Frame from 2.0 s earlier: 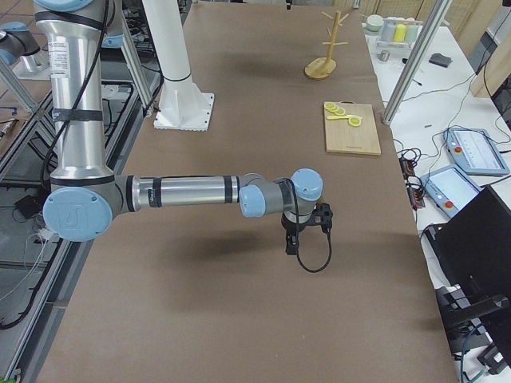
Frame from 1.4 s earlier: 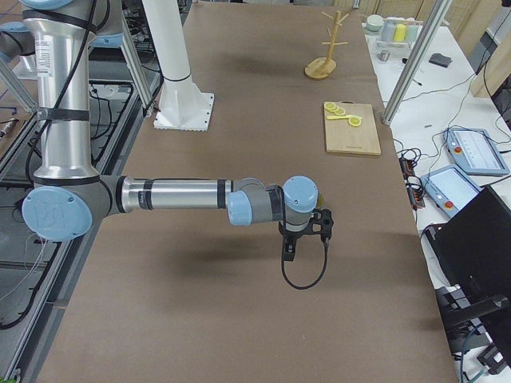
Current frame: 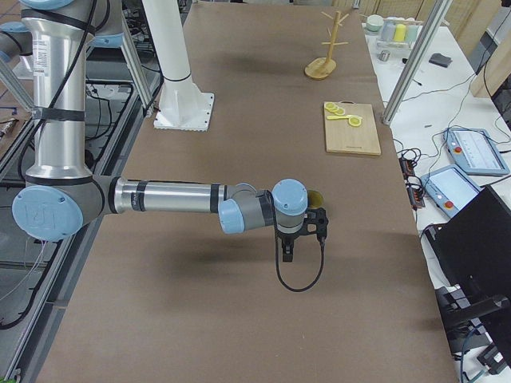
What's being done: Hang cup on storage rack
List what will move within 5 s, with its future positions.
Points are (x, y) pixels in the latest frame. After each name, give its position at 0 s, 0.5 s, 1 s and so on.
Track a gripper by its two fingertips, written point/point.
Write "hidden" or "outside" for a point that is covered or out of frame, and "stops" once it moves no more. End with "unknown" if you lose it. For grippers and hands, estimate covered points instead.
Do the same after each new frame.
dark blue cup: (310, 207) (310, 207) (310, 207) (310, 207) (310, 207) (310, 207) (305, 190) (294, 145) (285, 115) (278, 107) (275, 102)
right gripper: (287, 262)/(287, 256) (306, 239)/(305, 233) (324, 218)/(322, 211) (321, 227)/(318, 215) (320, 225)/(318, 215) (318, 223)/(317, 216) (313, 204)/(311, 199) (300, 157)/(299, 152) (289, 124)/(288, 119) (281, 111)/(281, 105) (282, 106)/(281, 98)

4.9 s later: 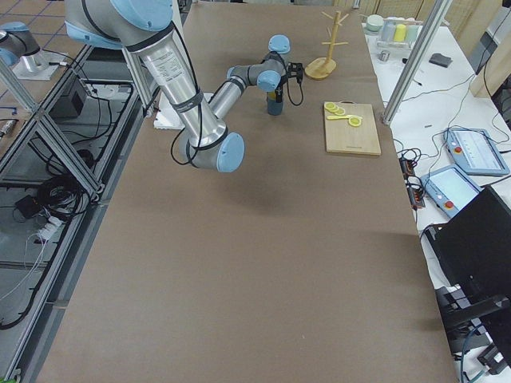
dark blue cup: (275, 102) (275, 102) (275, 102) (275, 102) (275, 102) (275, 102) (275, 102) (283, 93) (299, 75) (317, 58) (335, 41)
right gripper: (279, 102)/(279, 94) (294, 127)/(293, 119) (307, 151)/(307, 143) (309, 166)/(309, 159) (310, 176)/(310, 170) stops
left gripper: outside outside (283, 45)/(290, 43) (270, 71)/(281, 68) (262, 89)/(274, 86) (263, 94)/(274, 90) (264, 98)/(273, 93) (273, 93)/(279, 88) (287, 79)/(291, 75) (304, 60)/(308, 56) (322, 40)/(326, 36)

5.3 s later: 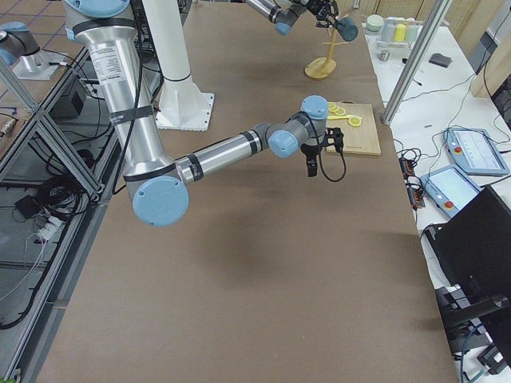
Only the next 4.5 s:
right gripper: (312, 176)/(312, 171) (312, 177)/(312, 171) (311, 177)/(311, 171) (311, 177)/(311, 171) (311, 176)/(311, 171) (313, 180)/(313, 174) (318, 199)/(318, 193) (324, 218)/(323, 212) (312, 242)/(312, 236) (293, 268)/(293, 263)
left gripper: (335, 26)/(339, 23) (333, 24)/(338, 21) (332, 22)/(337, 19) (328, 21)/(334, 16) (315, 21)/(324, 10) (304, 21)/(315, 6) outside outside outside outside

